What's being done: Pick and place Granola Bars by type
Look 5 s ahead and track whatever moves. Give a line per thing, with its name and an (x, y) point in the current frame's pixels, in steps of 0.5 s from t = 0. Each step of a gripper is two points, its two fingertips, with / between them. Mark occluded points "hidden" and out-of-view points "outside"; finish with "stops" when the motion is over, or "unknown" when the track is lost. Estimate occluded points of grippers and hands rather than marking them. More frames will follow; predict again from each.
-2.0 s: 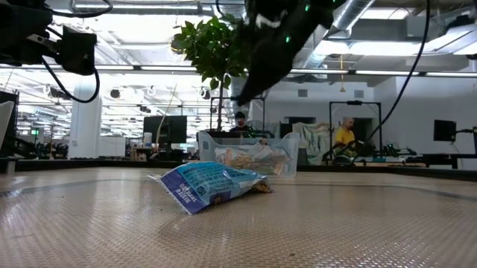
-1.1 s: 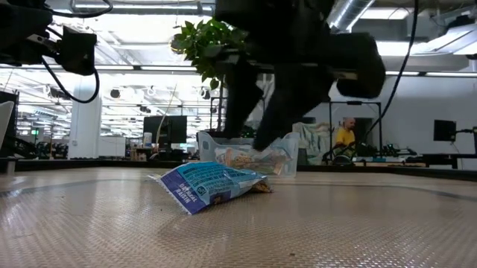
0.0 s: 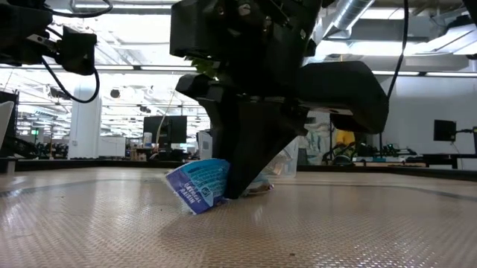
blue and purple oatmeal raisin granola bar: (215, 185) (277, 105) (392, 47) hidden hidden hidden hidden hidden hidden hidden hidden
robot's right gripper: (232, 194)/(225, 191) (272, 113)/(269, 113) (405, 42)/(403, 46) outside outside outside outside outside (376, 19)/(358, 28) (386, 41)/(371, 47) (399, 58)/(384, 62)

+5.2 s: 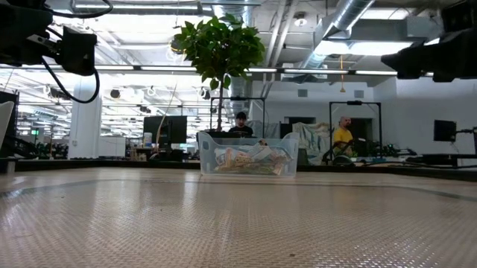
robot's right gripper: (396, 58)/(382, 61) (383, 66)/(372, 69) stops

